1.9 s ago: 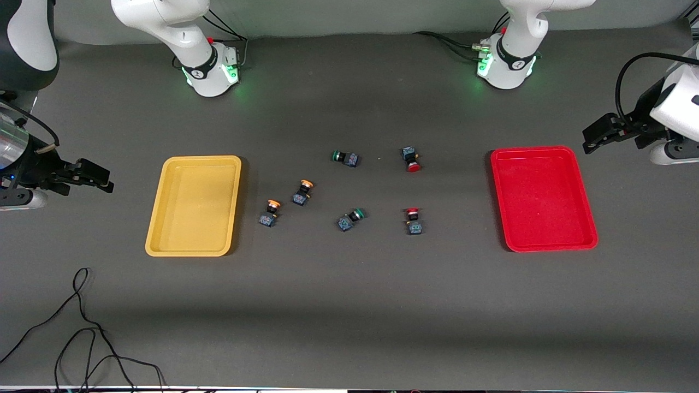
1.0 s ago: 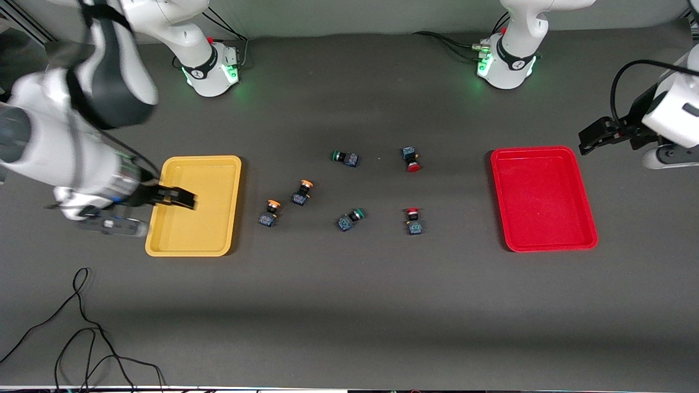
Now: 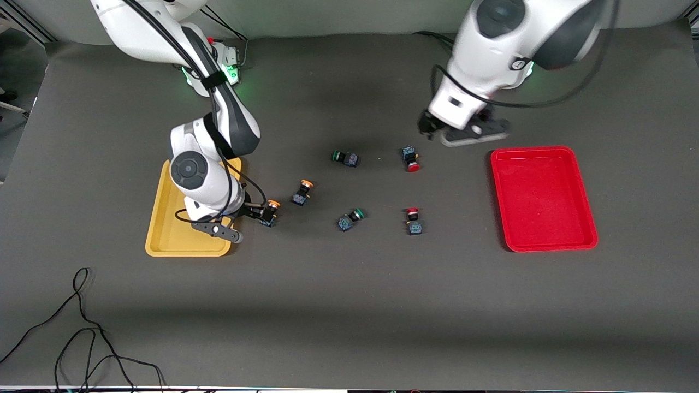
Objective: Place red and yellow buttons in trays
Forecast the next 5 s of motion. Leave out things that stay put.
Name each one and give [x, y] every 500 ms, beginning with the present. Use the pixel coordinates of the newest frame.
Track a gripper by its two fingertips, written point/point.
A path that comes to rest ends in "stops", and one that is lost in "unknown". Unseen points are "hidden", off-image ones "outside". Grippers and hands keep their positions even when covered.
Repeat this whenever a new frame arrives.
yellow-capped push button: [270, 213] [270, 213] [270, 213] [268, 214] [235, 204] [188, 193] [194, 188] [198, 191] hidden [199, 192] [199, 192]
red-capped push button: [411, 159] [411, 159] hidden hidden hidden [411, 159] hidden hidden hidden [533, 167] hidden
robot's left gripper: [429, 136]/[465, 130] [401, 141]/[431, 134] [400, 165]/[426, 158] [403, 173]/[425, 169] [412, 175]/[415, 174] [420, 174]/[428, 171] [402, 174]/[426, 163] [405, 171]/[419, 165] [415, 172]/[428, 169] [512, 181]/[526, 179] [522, 198]/[535, 197]
robot's right gripper: [237, 210]/[265, 219] [246, 215]/[271, 224] [252, 216]/[277, 225] [258, 222]/[269, 226] [224, 213]/[236, 217] [176, 199]/[189, 202] [186, 194]/[198, 197] [173, 197]/[198, 203] [191, 202]/[219, 213] [256, 201]/[283, 214] [284, 199]/[309, 210]

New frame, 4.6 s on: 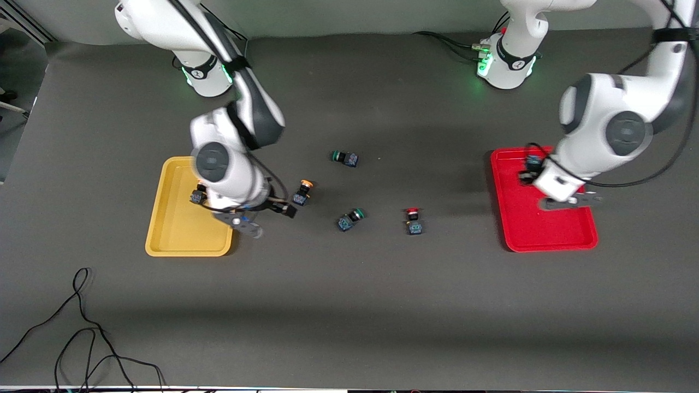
yellow-capped push button: [303, 192] [301, 194] [300, 195] [299, 196] [232, 201] [201, 215] [201, 221] [203, 223] stops
red-capped push button: [533, 167] hidden hidden hidden [520, 194] stops
red-capped push button: [414, 222] [414, 222] [414, 222] [414, 222] hidden hidden hidden hidden [575, 195] [568, 195] [560, 194]
robot's left gripper: [525, 184]/[539, 182] [519, 201]/[531, 200] [517, 207]/[547, 204] [471, 210]/[503, 208] [399, 218]/[429, 217] [405, 222]/[429, 221] [410, 225]/[423, 223] [457, 217]/[472, 214] [558, 200]/[573, 199] [557, 192]/[571, 191] [558, 195]/[589, 193]
robot's right gripper: [263, 201]/[290, 214] [285, 197]/[310, 208] [293, 193]/[313, 201] [291, 199]/[302, 204] [225, 204]/[237, 209] [190, 218]/[203, 222] [195, 222]/[208, 226] [179, 223]/[206, 233] [151, 216]/[180, 224] [116, 195]/[152, 199] [95, 176]/[133, 177]

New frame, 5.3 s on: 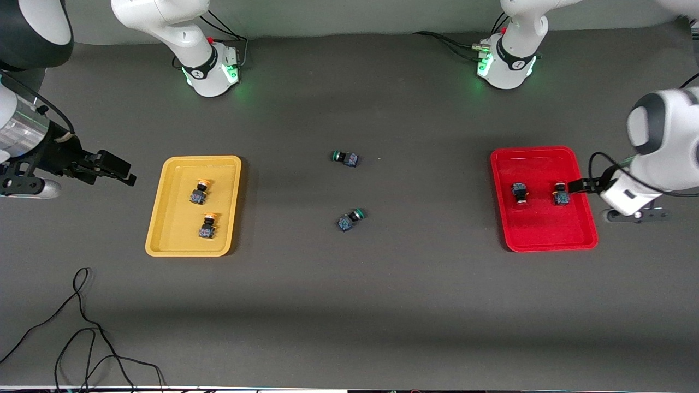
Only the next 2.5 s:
robot's left gripper: [572, 191]/[607, 189] [592, 174]/[635, 174] [575, 168]/[620, 170] [580, 165]/[625, 166] stops
robot's right gripper: [97, 181]/[133, 182] [91, 165]/[130, 165] [91, 160]/[131, 160] [81, 152]/[121, 153] [89, 158]/[128, 158] [88, 158]/[127, 159]

